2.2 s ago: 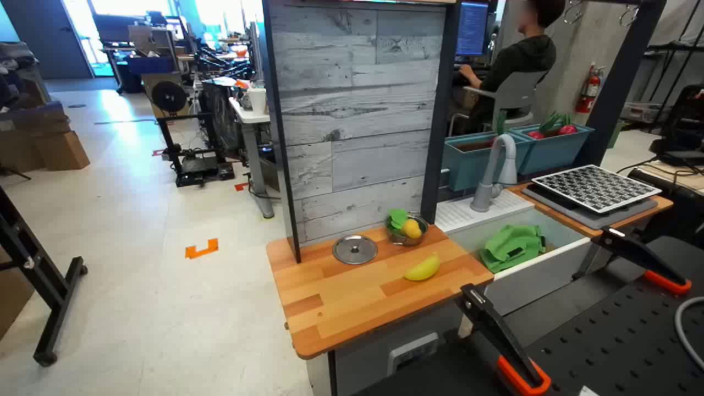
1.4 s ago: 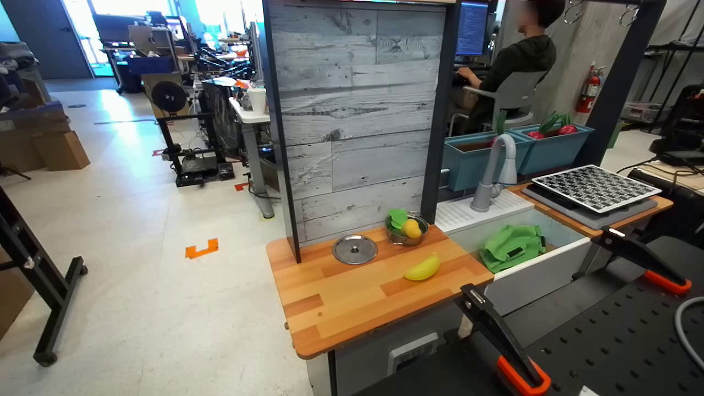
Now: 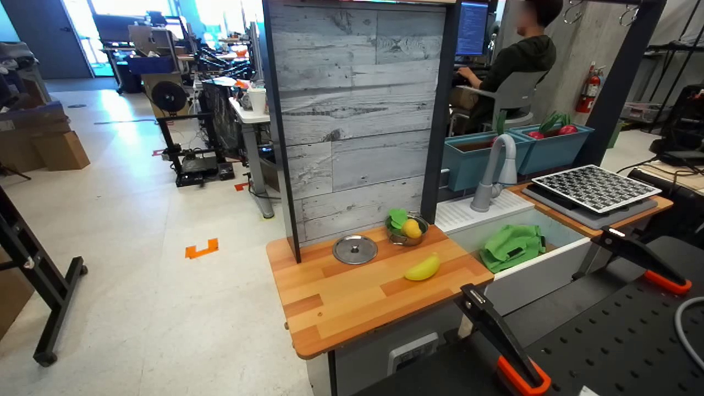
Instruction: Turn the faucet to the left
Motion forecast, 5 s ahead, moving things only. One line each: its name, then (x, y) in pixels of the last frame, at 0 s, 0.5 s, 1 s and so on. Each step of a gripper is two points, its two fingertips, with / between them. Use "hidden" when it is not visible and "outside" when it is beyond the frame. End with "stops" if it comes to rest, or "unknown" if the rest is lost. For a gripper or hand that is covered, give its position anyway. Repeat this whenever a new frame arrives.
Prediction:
gripper: outside outside outside outside outside outside outside outside outside (618, 56)/(569, 63) (573, 113)/(529, 117)

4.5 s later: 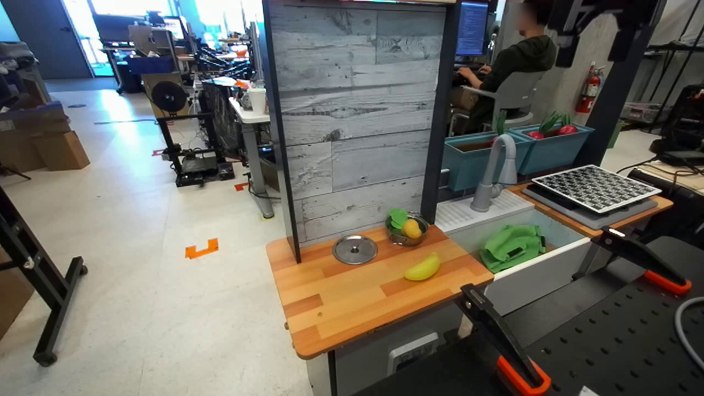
gripper: (616, 62)/(567, 68) (571, 116)/(527, 119) (544, 152)/(503, 154) (530, 173)/(498, 174) (516, 177)/(500, 177) (513, 178)/(496, 177) (508, 176)/(491, 175) (503, 175)/(486, 174) (486, 166)/(454, 163) (494, 163)/(456, 159) (501, 154)/(462, 151)

